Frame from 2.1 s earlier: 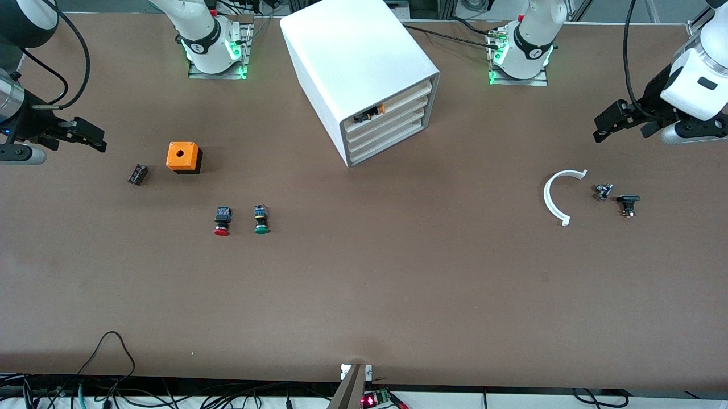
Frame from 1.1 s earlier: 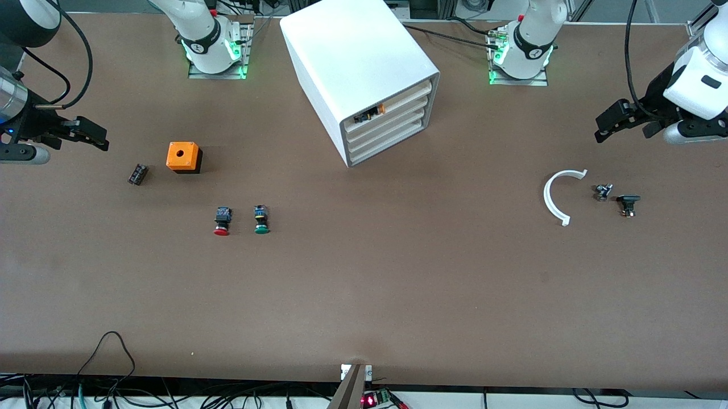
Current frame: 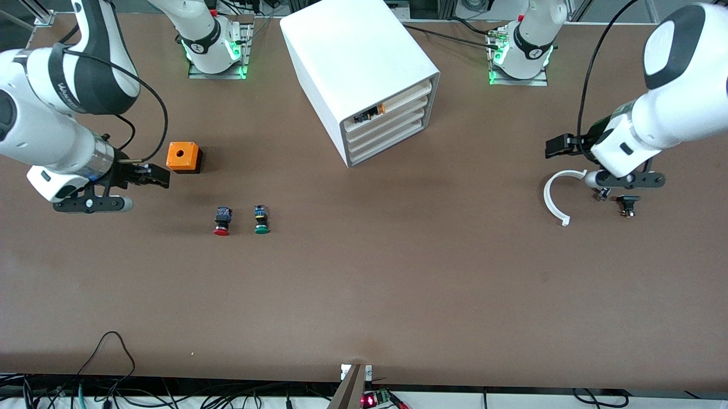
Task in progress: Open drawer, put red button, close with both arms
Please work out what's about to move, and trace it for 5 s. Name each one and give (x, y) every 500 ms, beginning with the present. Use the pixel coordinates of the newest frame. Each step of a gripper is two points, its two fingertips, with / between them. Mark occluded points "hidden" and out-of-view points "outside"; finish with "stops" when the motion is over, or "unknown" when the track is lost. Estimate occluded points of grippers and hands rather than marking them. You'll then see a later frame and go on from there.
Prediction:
red push button: (223, 220) (223, 220) (223, 220) (223, 220) (223, 220) (223, 220) (224, 220) (226, 222) (220, 224) (215, 222) (261, 202)
white drawer: (373, 92) (373, 92) (373, 92) (373, 92) (373, 92) (374, 93) (381, 105) (400, 133) (404, 141) stops
robot's left gripper: (547, 154)/(585, 155) (489, 150)/(514, 153) (450, 139)/(467, 146) (416, 119)/(431, 128) (401, 112)/(417, 121) (399, 111)/(404, 114) (407, 123)/(411, 126) (432, 154)/(434, 156) (451, 178)/(463, 182) (491, 187)/(503, 193) (545, 168)/(566, 183)
robot's right gripper: (127, 185)/(165, 185) (147, 198)/(182, 201) (177, 206)/(209, 208) (189, 214)/(220, 214) (198, 220)/(227, 221) (205, 220)/(234, 220) (212, 219)/(234, 219) (220, 218)/(232, 218) (213, 224)/(226, 224) (202, 220)/(217, 218) (250, 209)/(265, 199)

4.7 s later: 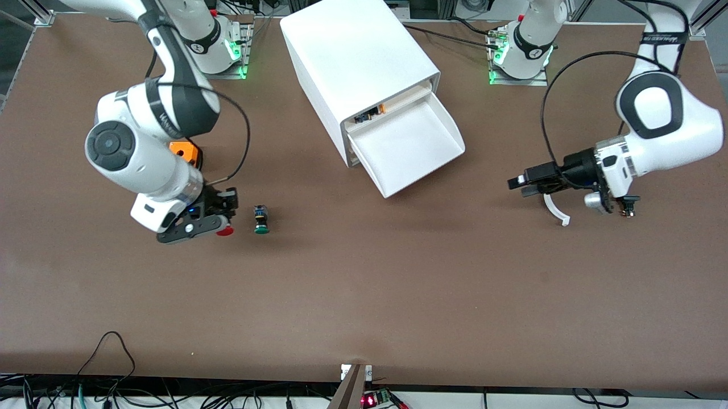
red push button: (222, 219) (289, 190) (349, 160) (382, 142) (397, 141) (401, 146) stops
robot's left gripper: (510, 185)/(523, 193) (576, 152)/(605, 170) (613, 140)/(656, 155) (611, 145)/(657, 151) (619, 146)/(665, 150) (619, 145)/(665, 150) (619, 145)/(665, 150) (619, 145)/(665, 150) (617, 145)/(662, 150) (548, 168)/(589, 168) (480, 188)/(513, 183)
robot's right gripper: (217, 216)/(232, 212) (280, 197)/(292, 185) (342, 170)/(346, 155) (383, 149)/(381, 136) (389, 154)/(385, 141) (396, 159)/(392, 147) (400, 156)/(396, 144) (403, 160)/(399, 134) (371, 167)/(377, 136) (272, 193)/(302, 167) (195, 203)/(239, 190)

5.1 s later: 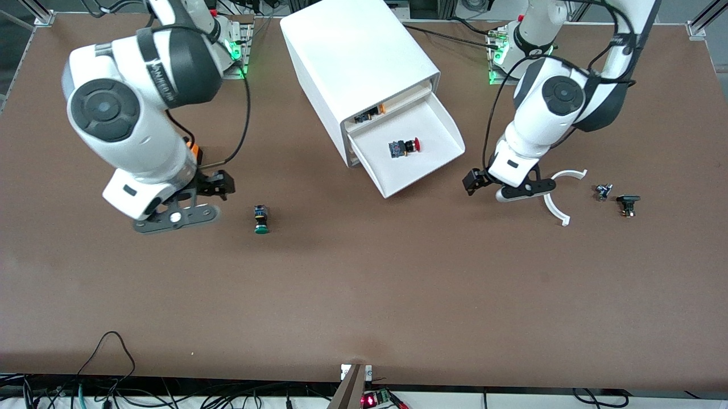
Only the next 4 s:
white drawer: (404, 141) (403, 140) (395, 129) (379, 102) (373, 92) stops
robot's left gripper: (469, 192)/(500, 186) (446, 186)/(475, 180) (415, 162)/(444, 157) (396, 133)/(425, 132) (396, 133)/(426, 131) (458, 188)/(488, 179) (533, 171)/(572, 166) (618, 151)/(663, 150) (629, 143)/(674, 142)
robot's right gripper: (177, 204)/(222, 197) (122, 198)/(166, 208) (44, 171)/(87, 182) (49, 156)/(92, 162) (55, 154)/(97, 159) stops

